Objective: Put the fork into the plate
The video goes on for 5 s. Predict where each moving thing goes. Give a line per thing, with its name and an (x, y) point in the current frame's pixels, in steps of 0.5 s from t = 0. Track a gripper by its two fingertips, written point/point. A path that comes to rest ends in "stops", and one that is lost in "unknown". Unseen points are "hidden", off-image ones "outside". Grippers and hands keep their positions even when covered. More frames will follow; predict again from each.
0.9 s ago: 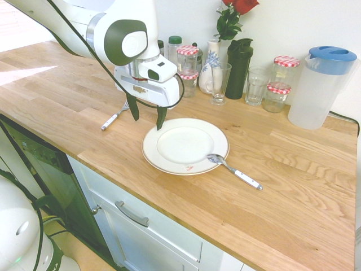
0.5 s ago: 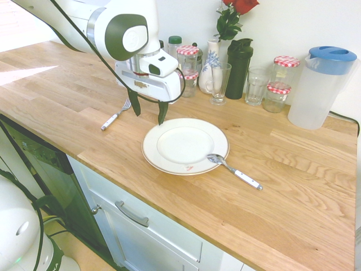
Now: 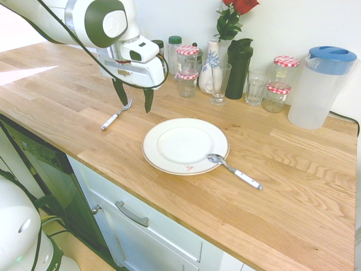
fork with white handle: (117, 114) (117, 114) (117, 114) (117, 114) (117, 114) (117, 115) (116, 115) (122, 114) (133, 112) (151, 114) (168, 131)
gripper: (148, 110)/(128, 104) (126, 104)/(106, 99) (118, 111)/(99, 105) (116, 118)/(98, 112) (117, 121)/(98, 116) (114, 123)/(103, 119) (112, 122)/(107, 120) (110, 121)/(110, 120) (116, 114)/(116, 114) (147, 120)/(147, 120) (164, 139)/(163, 138)

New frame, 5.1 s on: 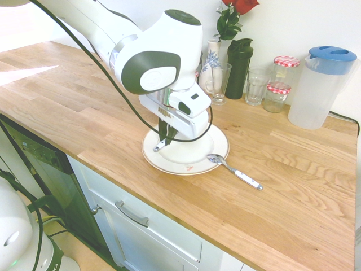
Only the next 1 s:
fork with white handle: (172, 136) (177, 139) (181, 141)
gripper: (167, 143)/(166, 142) (172, 147)/(171, 146) (175, 148)/(174, 148)

